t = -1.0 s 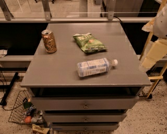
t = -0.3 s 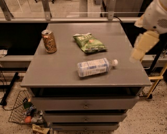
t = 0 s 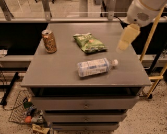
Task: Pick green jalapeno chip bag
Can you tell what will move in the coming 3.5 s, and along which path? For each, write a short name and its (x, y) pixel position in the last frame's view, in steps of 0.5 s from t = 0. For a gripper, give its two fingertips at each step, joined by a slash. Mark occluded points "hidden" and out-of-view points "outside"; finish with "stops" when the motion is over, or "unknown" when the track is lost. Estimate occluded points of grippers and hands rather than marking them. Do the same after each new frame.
green jalapeno chip bag: (89, 43) (89, 43) (89, 43) (89, 43) (89, 43) (89, 43) (88, 43) (88, 38)
robot gripper: (119, 52)/(125, 21) (111, 46)/(120, 23) (105, 46)/(114, 27) (101, 49)/(109, 31) (98, 54)/(105, 37) (99, 53)/(103, 40) (99, 50)/(101, 44) (98, 43)/(100, 38)

